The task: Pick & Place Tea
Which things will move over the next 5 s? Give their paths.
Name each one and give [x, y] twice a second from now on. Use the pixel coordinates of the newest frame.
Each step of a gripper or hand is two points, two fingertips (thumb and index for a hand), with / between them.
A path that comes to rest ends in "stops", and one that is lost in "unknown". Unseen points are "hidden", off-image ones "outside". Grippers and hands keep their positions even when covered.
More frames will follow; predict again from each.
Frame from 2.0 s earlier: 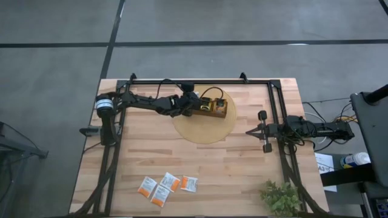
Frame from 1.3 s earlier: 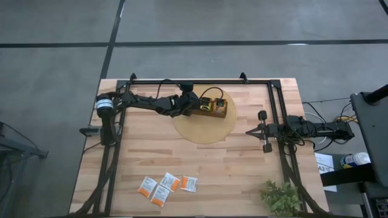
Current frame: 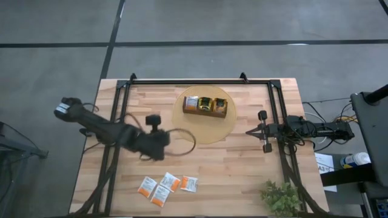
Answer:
robot's left gripper: [169, 134]/[169, 134] [149, 172]/[149, 172] [142, 183]/[140, 187] [148, 185]/[142, 193] [155, 179]/[150, 187] [155, 177]/[151, 185] [155, 178]/[151, 186] [152, 184]/[152, 184] [151, 184]/[151, 184] [150, 185]/[148, 188] [149, 178]/[147, 188]

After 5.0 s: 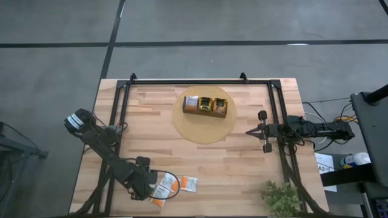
white and orange tea packet: [147, 187] [148, 186] [149, 184] [148, 183] [151, 165] [162, 142] [175, 118] [187, 99] [192, 98] [192, 100] [191, 102]
robot's left gripper: [149, 178]/[147, 188] [149, 176]/[148, 185] [149, 175]/[149, 184] [149, 179]/[149, 179] [150, 164]/[150, 164] [160, 138]/[160, 138] [176, 110]/[176, 110] [185, 96]/[185, 96] [188, 90]/[188, 90] [189, 92]/[189, 92] [187, 96]/[187, 96]

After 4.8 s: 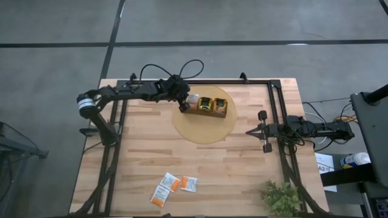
robot's left gripper: [188, 94]/[188, 94] [187, 96]/[187, 96] [185, 93]/[188, 97] [183, 109]/[185, 114] [176, 147]/[177, 152] [156, 186]/[154, 192] [154, 186]/[152, 193] [161, 183]/[162, 188] [162, 173]/[166, 178] [164, 177]/[168, 181] [164, 177]/[168, 181]

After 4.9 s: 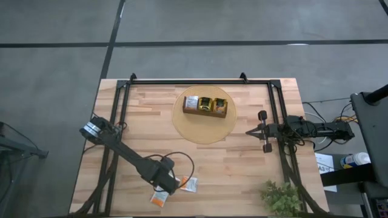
robot's left gripper: [163, 177]/[167, 181] [164, 179]/[168, 183] [163, 181]/[168, 184] [161, 181]/[166, 184] [160, 183]/[165, 186] [157, 186]/[162, 188] [158, 183]/[163, 185] [159, 184]/[164, 186] [161, 185]/[161, 185] [163, 183]/[163, 183] [168, 178]/[168, 178]

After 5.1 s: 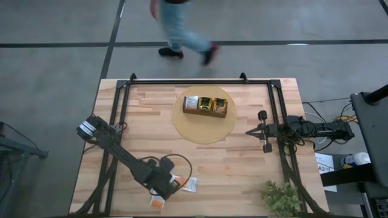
white and orange tea packet: [171, 181] [171, 181] [171, 181] [172, 181] [169, 181] [167, 177] [165, 147] [176, 129] [187, 111] [193, 103] [193, 102]
robot's left gripper: [171, 177]/[171, 178] [165, 179]/[166, 187] [163, 178]/[162, 187] [169, 176]/[167, 185] [169, 176]/[167, 182] [164, 175]/[164, 175] [162, 142]/[162, 142] [170, 122]/[170, 122] [176, 100]/[176, 100] [185, 92]/[185, 92] [191, 91]/[191, 91]

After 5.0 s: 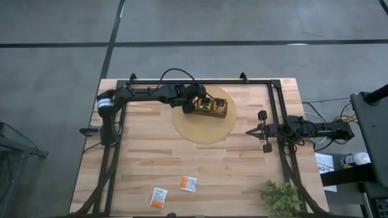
human hand: outside outside outside outside [182, 217]/[186, 214] [180, 217]/[186, 212] [178, 216]/[184, 211] [175, 216]/[182, 210] [173, 216]/[179, 210] [171, 216]/[177, 211] [170, 216]/[179, 211]

